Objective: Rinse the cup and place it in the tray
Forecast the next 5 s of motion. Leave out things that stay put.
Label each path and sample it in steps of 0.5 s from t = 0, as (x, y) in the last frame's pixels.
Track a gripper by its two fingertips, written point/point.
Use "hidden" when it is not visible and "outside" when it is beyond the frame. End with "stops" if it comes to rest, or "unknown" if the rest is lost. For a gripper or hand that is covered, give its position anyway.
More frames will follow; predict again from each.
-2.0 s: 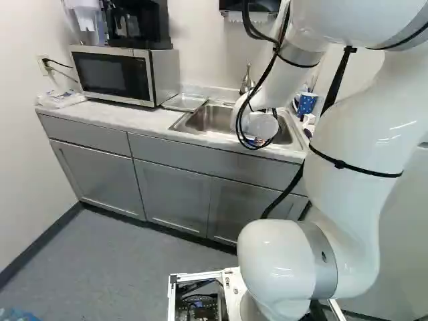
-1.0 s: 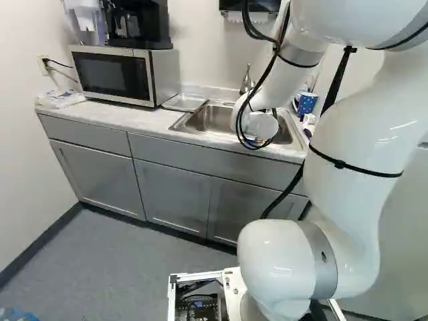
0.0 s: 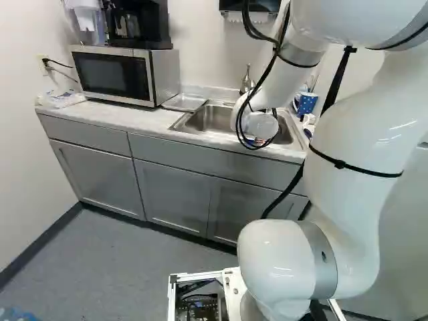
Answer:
robot gripper: (243, 114)/(259, 116) (243, 114)/(259, 116) (243, 114)/(259, 116) (243, 114)/(259, 116) (239, 114)/(256, 116) (235, 113)/(252, 115) (230, 110)/(247, 112) (228, 106)/(245, 108) (228, 105)/(243, 104) (228, 105)/(242, 101) (229, 106)/(242, 97)

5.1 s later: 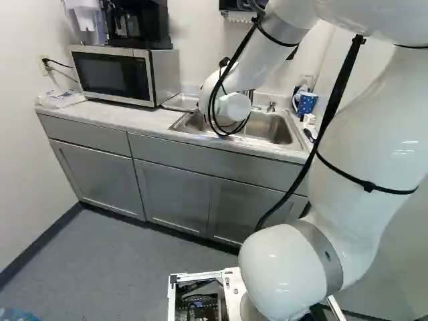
robot gripper: (229, 106)/(241, 96) (231, 108)/(239, 96) (233, 110)/(237, 95) (236, 111)/(235, 96) (239, 112)/(232, 98) (242, 112)/(231, 102) (243, 112)/(231, 102) (243, 112)/(231, 102) (242, 112)/(231, 102) (239, 112)/(233, 98) (236, 111)/(235, 95)

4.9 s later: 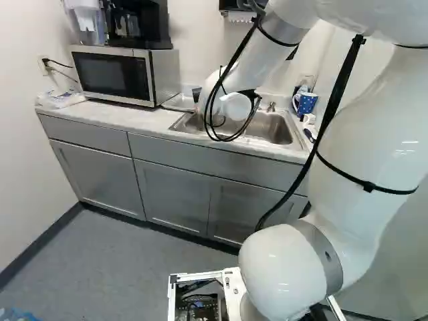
robot gripper: (236, 111)/(235, 96) (234, 110)/(237, 95) (232, 109)/(239, 95) (230, 107)/(241, 96) (228, 104)/(242, 98) (225, 101)/(240, 100) (216, 97)/(232, 98) (202, 92)/(218, 93) (193, 90)/(207, 91) (187, 93)/(200, 94) (184, 96)/(197, 97)

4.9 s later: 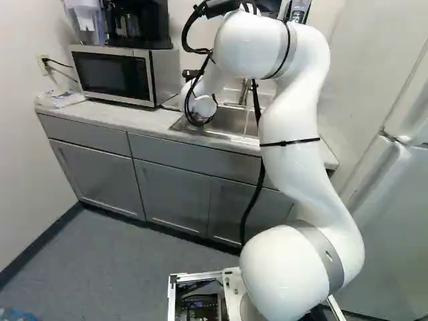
robot gripper: (184, 96)/(197, 97) (184, 96)/(197, 97) (183, 95)/(200, 97) (180, 91)/(202, 93) (178, 86)/(203, 88) (177, 79)/(203, 81) (178, 72)/(203, 74) (180, 65)/(206, 68) (184, 58)/(210, 61) (186, 54)/(212, 56) (189, 53)/(214, 56)

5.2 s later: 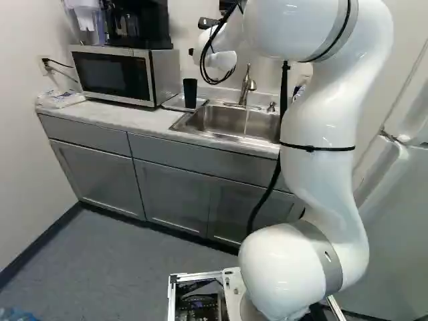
robot gripper: (191, 53)/(216, 56) (197, 53)/(222, 56) (204, 54)/(229, 57) (212, 55)/(237, 58) (218, 56)/(243, 59) (222, 57)/(247, 60) (223, 60)/(248, 62) (222, 60)/(248, 63) (222, 61)/(248, 63) stops

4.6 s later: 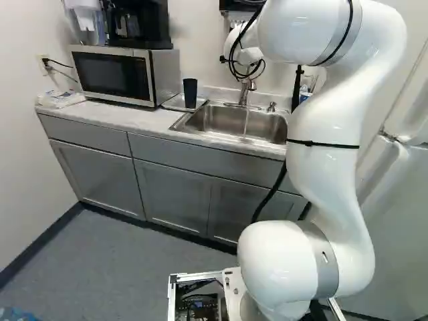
robot gripper: (222, 62)/(249, 64) (223, 63)/(250, 66) (223, 63)/(251, 66) (223, 59)/(251, 61) (223, 56)/(251, 59) (221, 60)/(249, 63) (221, 62)/(251, 66) (222, 63)/(252, 66) (225, 63)/(256, 66) (228, 63)/(260, 66) (231, 63)/(264, 66)

